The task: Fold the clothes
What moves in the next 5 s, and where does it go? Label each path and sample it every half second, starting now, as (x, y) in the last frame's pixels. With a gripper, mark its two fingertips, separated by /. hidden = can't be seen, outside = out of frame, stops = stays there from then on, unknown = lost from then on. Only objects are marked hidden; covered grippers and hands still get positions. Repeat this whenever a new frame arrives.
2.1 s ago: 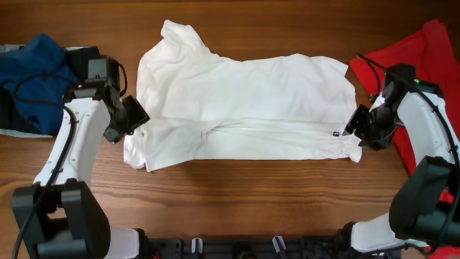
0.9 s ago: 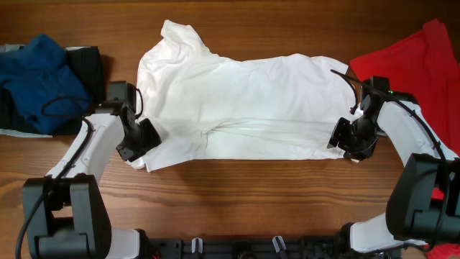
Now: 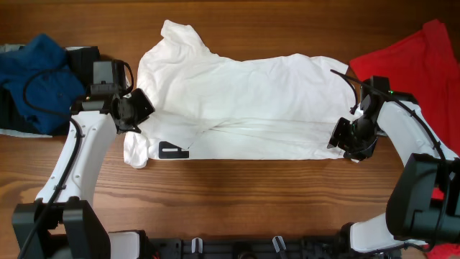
robot's left gripper: (144, 113)/(144, 112) (134, 146)/(154, 134) (130, 173)/(149, 159) (124, 160)/(140, 146) (95, 150)/(109, 134) (108, 147)/(125, 129) (116, 159)/(133, 140) stops
robot's right gripper: (330, 148)/(344, 155) (330, 148)/(344, 155) (330, 148)/(344, 156) (330, 148)/(344, 156) (334, 151)/(349, 158) (334, 148)/(351, 156) (335, 150)/(349, 159) (340, 143)/(355, 152) (345, 144)/(351, 147) (348, 149)/(354, 153) (347, 142)/(355, 147)

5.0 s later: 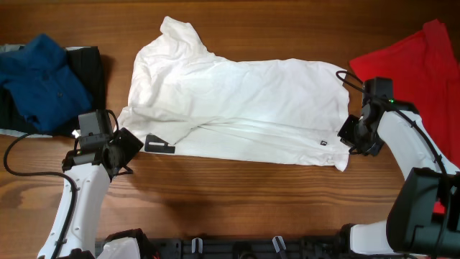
white T-shirt: (232, 106) (232, 106) (233, 106) (233, 106) (233, 106) (241, 112) (260, 123) stops
robot's left gripper: (117, 161)/(134, 143) (117, 162)/(134, 144) (117, 163)/(134, 145) (117, 164)/(134, 145) (117, 166)/(135, 148) (119, 173)/(137, 155) (125, 176)/(144, 157) (153, 174)/(169, 159) (150, 158)/(151, 158) (134, 145)/(140, 141) (160, 170)/(161, 170)
robot's right gripper: (347, 142)/(355, 147) (347, 151)/(348, 151) (352, 120)/(352, 120) (344, 105)/(357, 114) (332, 153)/(345, 162) (349, 169)/(349, 169) (376, 183)/(376, 183) stops

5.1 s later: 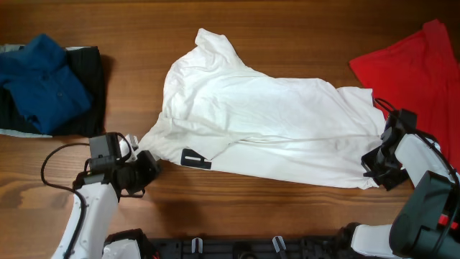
white T-shirt: (261, 124) (262, 124) (262, 124) (263, 124) (263, 124) (258, 132) (255, 138) stops
robot's left gripper: (160, 168)/(161, 167) (155, 147)/(156, 146) (130, 124)/(133, 122) (154, 124)/(156, 123) (162, 143)/(163, 142) (146, 163)/(146, 163) (122, 177)/(122, 177) (115, 117)/(122, 112) (149, 65)/(164, 60) (160, 75)/(175, 72) (173, 84)/(184, 82)
robot's right gripper: (377, 181)/(377, 181) (377, 181)/(377, 181) (377, 181)/(377, 181) (377, 180)/(377, 180) (377, 181)/(377, 181) (375, 187)/(375, 188) (377, 187)/(377, 188) (372, 157)/(389, 176) (359, 151)/(378, 168) stops

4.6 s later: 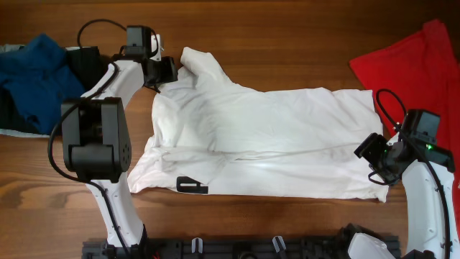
white T-shirt: (256, 140) (257, 140) (257, 140) (257, 140) (255, 139) (251, 137) (250, 138) (248, 140) (245, 142) stops
robot's left gripper: (163, 75)/(178, 72) (177, 85)/(180, 84) (182, 86)/(182, 86) (171, 84)/(171, 84) (155, 88)/(155, 88) (148, 88)/(148, 88) (149, 90)/(149, 90) (145, 70)/(145, 70) (140, 101)/(140, 101) (137, 93)/(137, 93) (138, 101)/(138, 101)
robot's right gripper: (359, 151)/(378, 168) (359, 150)/(378, 168) (365, 139)/(381, 154) (362, 96)/(379, 109) (359, 92)/(374, 104) (354, 86)/(370, 96) (357, 84)/(359, 86) (365, 97)/(365, 97) (392, 125)/(392, 125) (388, 133)/(389, 133) (366, 133)/(381, 145)

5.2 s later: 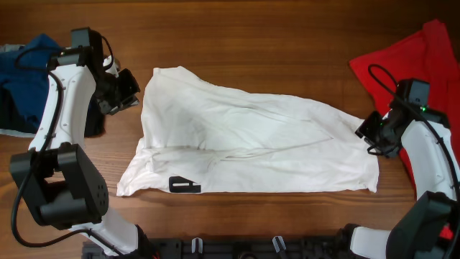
white T-shirt: (244, 142) (244, 142) (244, 142) (244, 142) (244, 142) (244, 142) (245, 143) (245, 146) (246, 153) (247, 159) (247, 160)
robot's left gripper: (138, 102)/(138, 102) (138, 103)/(138, 103) (138, 103)/(138, 103) (136, 94)/(137, 93) (132, 72)/(142, 66) (147, 85)/(159, 79) (167, 87)/(167, 87) (141, 83)/(141, 83) (131, 126)/(131, 126) (133, 145)/(133, 145) (129, 153)/(129, 153)
robot's right gripper: (360, 134)/(374, 145) (353, 136)/(363, 145) (357, 137)/(359, 140) (358, 139)/(358, 139) (358, 139)/(358, 139) (358, 140)/(358, 140) (358, 140)/(358, 140) (371, 127)/(371, 127) (390, 144)/(391, 144) (383, 157)/(383, 157) (382, 160)/(382, 160)

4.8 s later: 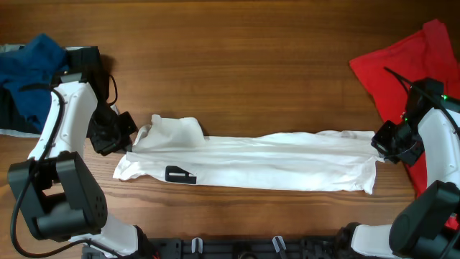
robot's left gripper: (131, 153)/(131, 153) (129, 151)/(129, 151) (129, 151)/(129, 151) (130, 158)/(130, 158) (125, 161)/(132, 157) (172, 111)/(182, 106) (184, 120)/(193, 115) (183, 127)/(195, 120) (198, 112)/(198, 112) (225, 133)/(225, 133) (231, 138)/(231, 138)
robot's right gripper: (382, 158)/(383, 158) (377, 164)/(377, 164) (362, 157)/(385, 173) (359, 154)/(376, 167) stops

